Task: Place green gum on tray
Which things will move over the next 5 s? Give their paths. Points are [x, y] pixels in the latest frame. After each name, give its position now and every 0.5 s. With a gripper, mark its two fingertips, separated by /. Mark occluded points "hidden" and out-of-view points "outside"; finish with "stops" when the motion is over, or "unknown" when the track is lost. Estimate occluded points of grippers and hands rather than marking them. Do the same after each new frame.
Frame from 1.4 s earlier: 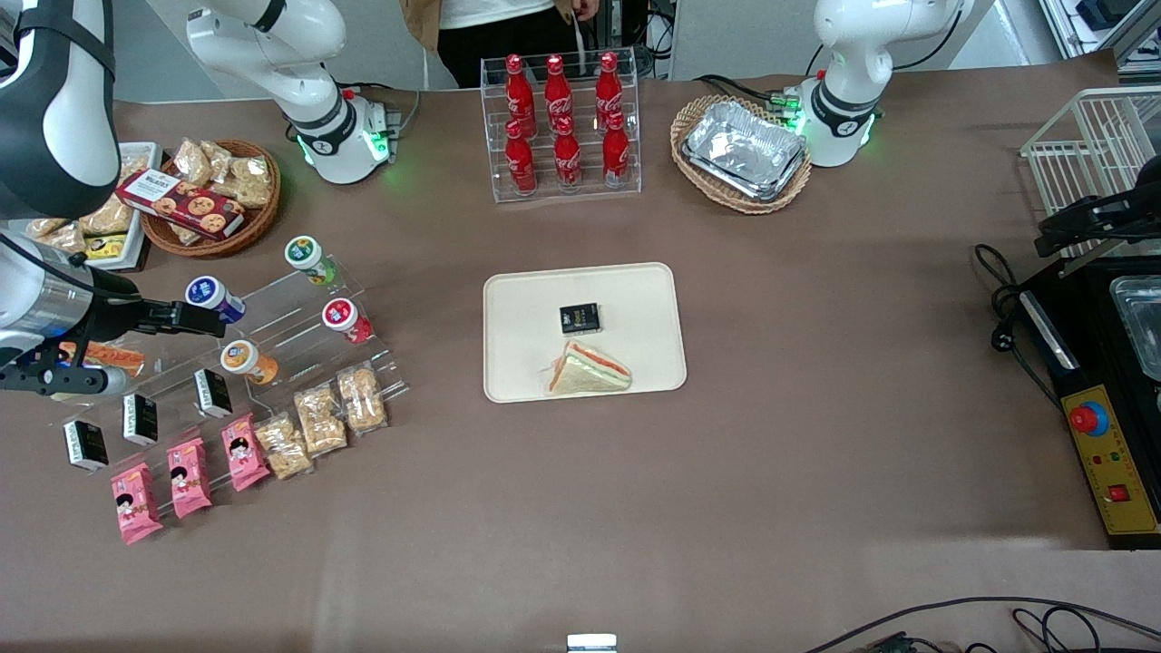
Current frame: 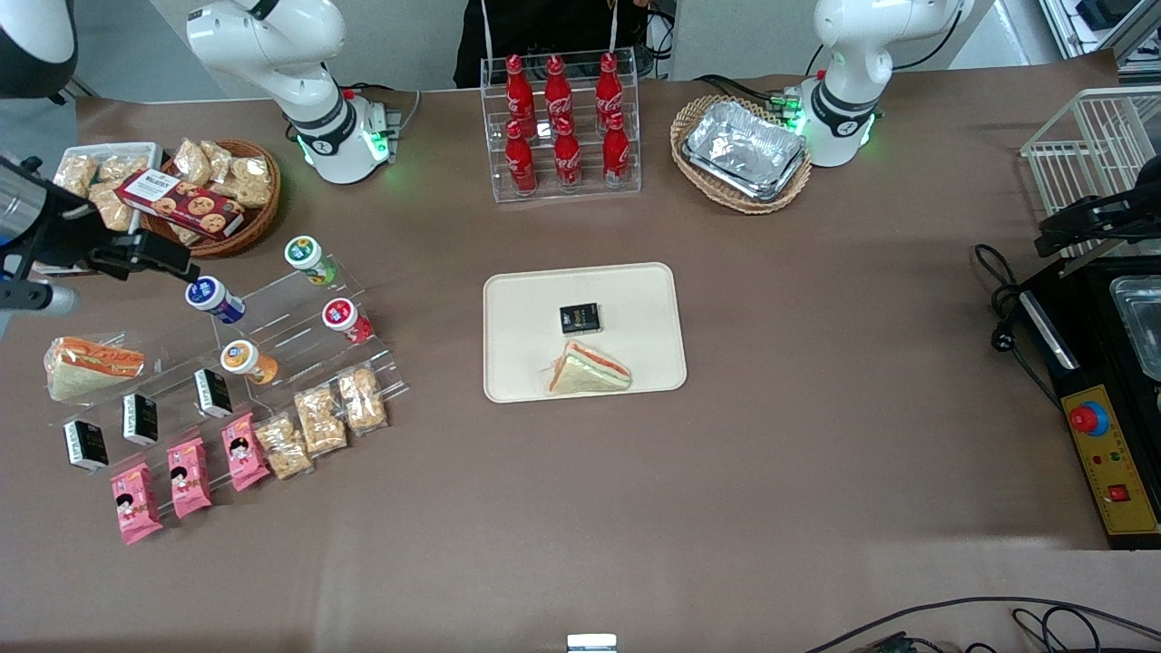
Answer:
green gum bottle: [310, 259] [310, 259] [310, 259] [310, 259] [315, 262] [314, 263] [299, 260] [243, 245] [300, 254] [400, 273] [493, 291]
gripper: [134, 273]/[197, 275] [205, 250]/[260, 251] [249, 254]/[301, 256] [275, 250]/[325, 252] [296, 246]/[338, 248] [304, 248]/[332, 250] [287, 245]/[315, 247] [226, 228]/[258, 229] [245, 227]/[278, 228] [390, 245]/[423, 247] [475, 274]/[504, 276]

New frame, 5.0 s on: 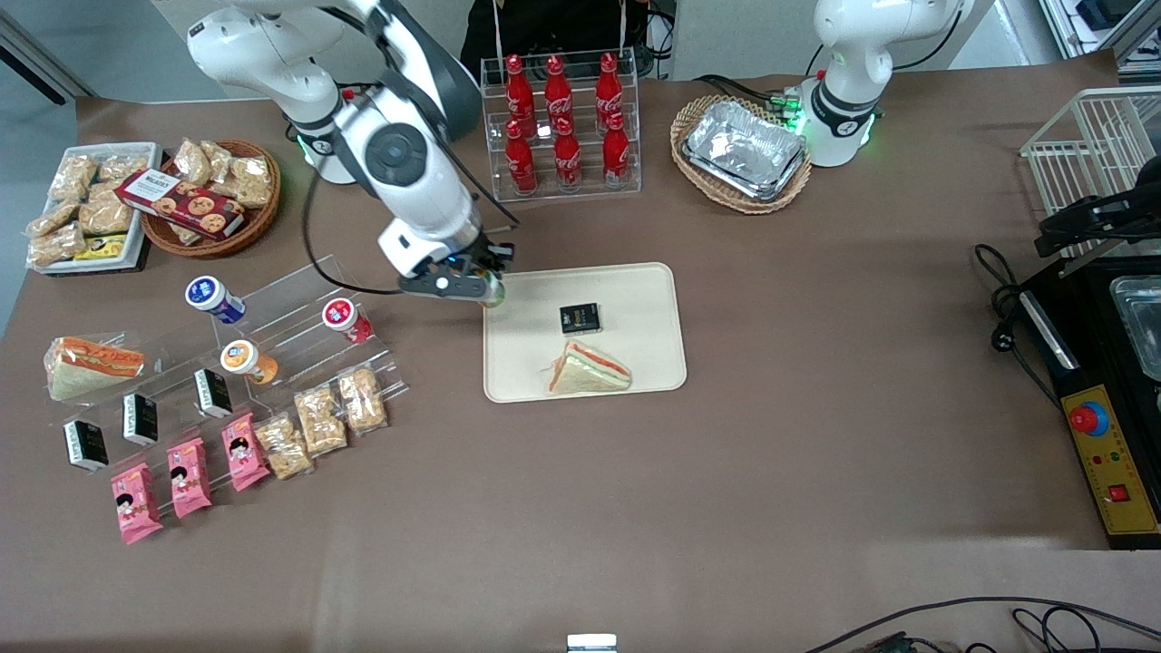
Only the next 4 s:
green gum bottle: [492, 290] [510, 299] [522, 305] stops
gripper: [470, 271]/[499, 273] [506, 286]/[533, 288] [509, 294]/[535, 296] [510, 296]/[536, 298] [505, 295]/[542, 299] [500, 293]/[545, 299] [484, 307]/[530, 313] [379, 302]/[432, 307] [244, 266]/[304, 276]

